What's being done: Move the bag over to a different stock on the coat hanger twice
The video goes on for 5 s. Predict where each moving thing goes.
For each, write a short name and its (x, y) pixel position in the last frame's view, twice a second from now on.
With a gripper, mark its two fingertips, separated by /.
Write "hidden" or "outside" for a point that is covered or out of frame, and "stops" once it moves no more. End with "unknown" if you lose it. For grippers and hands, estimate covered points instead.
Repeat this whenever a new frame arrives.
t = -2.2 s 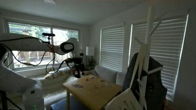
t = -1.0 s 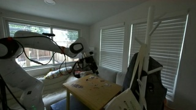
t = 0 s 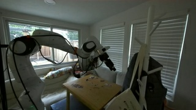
cream canvas tote bag: (127, 98) (127, 98) (127, 98) (127, 98) (127, 98) (127, 98) (129, 97) (128, 93) (124, 92) (121, 94) (120, 98)
gripper: (115, 70)/(113, 70) (124, 62)/(120, 63) (132, 57)/(128, 59) (137, 58)/(132, 60) (139, 58)/(136, 59) (138, 58)/(138, 59) (137, 54)/(137, 54) (134, 46)/(134, 46) (131, 42)/(131, 43) (129, 45)/(129, 46) (130, 52)/(130, 52)

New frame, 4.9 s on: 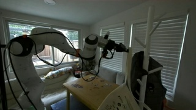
cream canvas tote bag: (120, 98) (121, 99) (123, 101) (132, 103) (133, 104) (139, 106) (141, 107) stops
gripper: (130, 51)/(130, 52) (130, 53)/(130, 53) (133, 56)/(133, 56) (140, 61)/(140, 61) (139, 64)/(139, 64) (141, 66)/(140, 66) (140, 68)/(135, 68) (138, 67)/(131, 67) (134, 71)/(127, 71) (135, 80)/(127, 79) (136, 86)/(128, 83)

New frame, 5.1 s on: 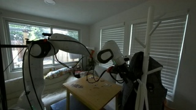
cream canvas tote bag: (141, 107) (141, 107) (141, 107) (141, 107) (141, 107) (141, 107) (140, 107) (139, 106) (137, 106) (137, 105) (138, 104)
gripper: (136, 86)/(128, 83) (136, 96)/(128, 92) (141, 101)/(133, 97) (142, 99)/(135, 94) (141, 97)/(137, 95) (140, 95)/(140, 95) (140, 92)/(139, 91) (138, 87)/(138, 87) (138, 85)/(138, 85) (138, 81)/(138, 81) (140, 77)/(140, 77)

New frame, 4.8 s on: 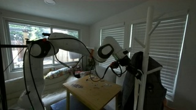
cream canvas tote bag: (138, 104) (139, 104) (139, 104) (144, 104) (153, 101) (160, 102) (162, 102) (164, 103) (162, 104) (158, 103) (158, 103)
gripper: (139, 79)/(139, 78) (140, 78)/(140, 78) (140, 78)/(140, 78) (146, 77)/(146, 77) (156, 69)/(155, 69) (163, 68)/(163, 68) (165, 67)/(165, 67) (167, 67)/(167, 67) (164, 67)/(163, 67) (164, 67)/(163, 67) (162, 67)/(161, 67)

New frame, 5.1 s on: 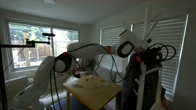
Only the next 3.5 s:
cream canvas tote bag: (158, 103) (157, 103) (156, 103) (154, 103) (153, 104) (151, 105) stops
gripper: (162, 67)/(161, 67) (164, 67)/(164, 67) (161, 67)/(160, 67) (158, 66)/(157, 66) (161, 65)/(153, 68) (156, 62)/(142, 65) (149, 70)/(137, 70) (143, 78)/(135, 75)

